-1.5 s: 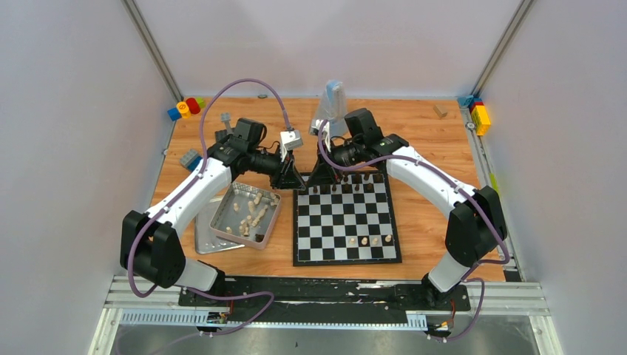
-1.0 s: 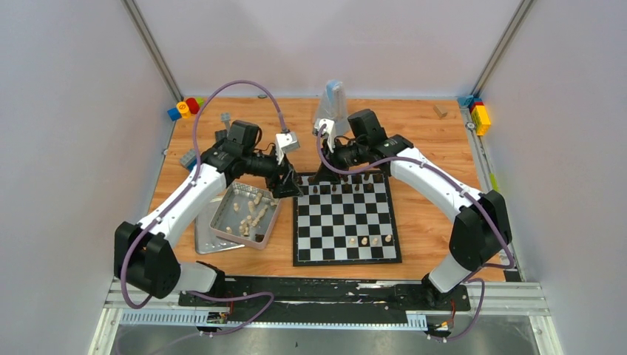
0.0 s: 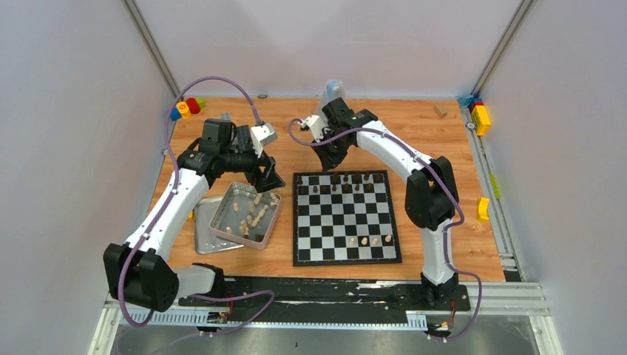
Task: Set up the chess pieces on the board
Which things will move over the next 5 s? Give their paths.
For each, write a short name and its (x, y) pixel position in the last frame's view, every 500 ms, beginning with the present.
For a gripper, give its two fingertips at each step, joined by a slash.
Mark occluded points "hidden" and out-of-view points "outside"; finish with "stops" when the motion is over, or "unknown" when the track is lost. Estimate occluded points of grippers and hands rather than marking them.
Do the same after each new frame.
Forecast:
dark chess piece: (259, 237) (259, 237) (259, 237) (259, 237) (259, 237) (259, 237) (259, 237) (259, 237) (258, 237) (245, 238) (234, 235)
robot's left gripper: (274, 165)/(285, 183) (274, 166)/(285, 184) (274, 166)/(285, 185) (274, 166)/(284, 185) (274, 167)/(284, 185) (273, 166)/(284, 185) (250, 169)/(265, 188) (213, 184)/(233, 201) (220, 203)/(228, 209) (230, 195)/(230, 195) (243, 189)/(243, 189)
robot's right gripper: (326, 169)/(328, 166) (325, 175)/(327, 172) (325, 178)/(327, 175) (325, 179)/(327, 177) (325, 180)/(328, 175) (323, 179)/(327, 173) (319, 167)/(324, 160) (327, 177)/(332, 169) (331, 182)/(335, 174) stops

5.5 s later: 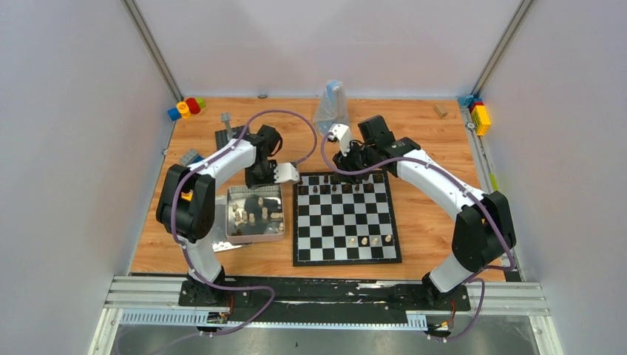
metal tin of chess pieces: (256, 213) (260, 214) (261, 214) (261, 214) (253, 222) (243, 212) (242, 207) (245, 212) stops
dark chess piece: (238, 231) (242, 234) (243, 234) (243, 234) (228, 230) (216, 213) (215, 199) hidden hidden (223, 201) (223, 201)
robot's left gripper: (253, 187)/(253, 189) (243, 163)/(249, 183) (223, 184)/(240, 201) (223, 206)/(237, 217) (228, 212)/(232, 214) (229, 189)/(229, 189) (239, 184)/(239, 184) (248, 186)/(248, 188) (242, 171)/(244, 183) (231, 195)/(235, 205) (229, 196)/(232, 205)

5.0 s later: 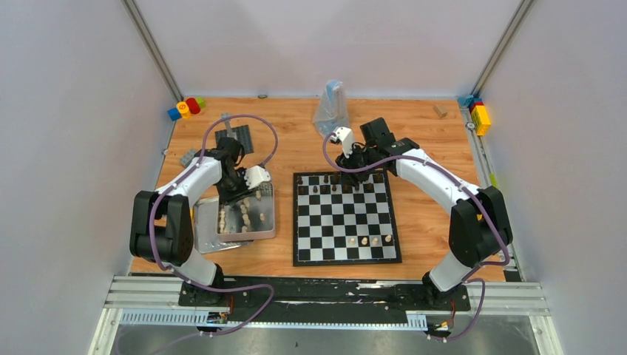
dark chess piece: (223, 201) (223, 201) (224, 202) (227, 197) (238, 190) (298, 195) (329, 205) (335, 215) stops
robot's left gripper: (229, 196)/(232, 205) (228, 200)/(230, 206) (228, 202)/(229, 205) (233, 197)/(234, 199) (249, 185)/(251, 188) (302, 181)/(302, 183) (337, 211)/(336, 214) (338, 214)/(337, 216) (337, 214)/(335, 221) (329, 196)/(326, 212) (280, 170)/(287, 194)
robot's right gripper: (341, 183)/(346, 176) (341, 183)/(346, 177) (341, 185)/(346, 179) (341, 185)/(346, 179) (341, 184)/(346, 179) (353, 172)/(358, 166) (371, 172)/(377, 168) (370, 173)/(375, 169) (369, 174)/(375, 169) (365, 179)/(370, 173) (337, 212)/(341, 201)

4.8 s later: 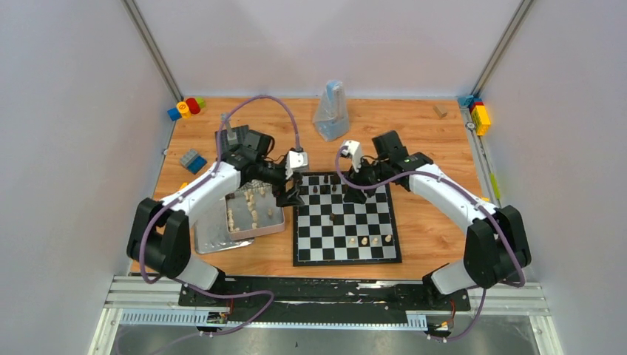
dark chess piece: (332, 217) (332, 217) (332, 217) (325, 197) (317, 179) stops
robot's left gripper: (302, 180)/(304, 203) (253, 163)/(268, 185) (249, 163)/(265, 184) (244, 163)/(262, 183) (231, 162)/(252, 178) (230, 163)/(251, 178) (227, 163)/(248, 178) (227, 163)/(248, 178) (227, 163)/(248, 178) (219, 160)/(242, 174) (208, 155)/(234, 168)
robot's right gripper: (344, 200)/(349, 190) (333, 222)/(337, 211) (330, 218)/(333, 211) (325, 203)/(326, 201) (316, 176)/(317, 174) (313, 173)/(314, 171) (314, 177)/(315, 175) (313, 178)/(314, 177) (312, 181)/(315, 174) (306, 173)/(313, 157) (304, 144)/(318, 119)

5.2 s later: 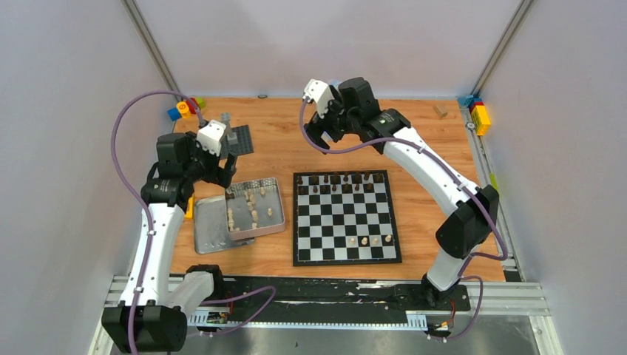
dark chess pawn: (230, 196) hidden hidden hidden (230, 196) (230, 196) (230, 196) (230, 196) (230, 196) (254, 194) (284, 191)
robot's left gripper: (208, 157)/(235, 169) (222, 175)/(243, 192) (229, 186)/(242, 204) (232, 190)/(237, 201) (234, 191)/(237, 200) (234, 190)/(236, 199) (233, 191)/(235, 199) (234, 193)/(235, 199) (235, 195)/(235, 196) (239, 191)/(239, 192) (265, 183)/(265, 184)
robot's right gripper: (311, 141)/(328, 115) (342, 154)/(361, 134) (348, 180)/(363, 162) (348, 182)/(362, 163) (348, 183)/(362, 165) (348, 183)/(362, 165) (348, 184)/(362, 165) (348, 184)/(361, 166) (348, 185)/(361, 166) (348, 185)/(361, 167) (355, 180)/(370, 163)

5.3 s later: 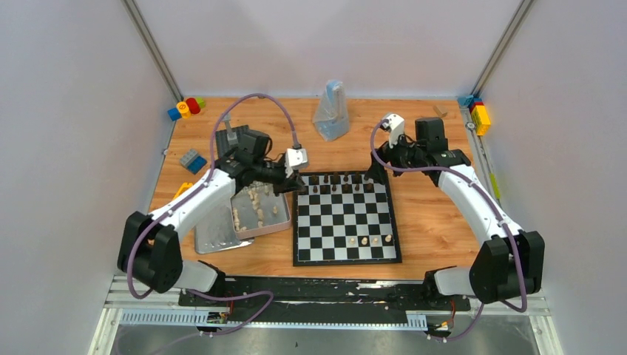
dark chess pawn: (303, 189) (337, 212) (343, 217) (343, 217) (343, 218) (343, 218) (343, 218) (343, 218) (344, 217) (349, 214) (364, 203)
robot's left gripper: (305, 188)/(305, 189) (343, 215)/(343, 216) (347, 214)/(347, 215) (346, 214)/(346, 218) (343, 214)/(342, 222) (328, 197)/(328, 210) (271, 176)/(281, 194) (249, 169)/(266, 189) stops
robot's right gripper: (366, 174)/(383, 158) (378, 175)/(397, 162) (377, 176)/(395, 163) (377, 177)/(394, 164) (376, 178)/(393, 165) (366, 190)/(380, 174) (346, 219)/(354, 201) (338, 219)/(343, 208) (340, 219)/(343, 212) (342, 217)/(343, 215) (362, 199)/(363, 197)

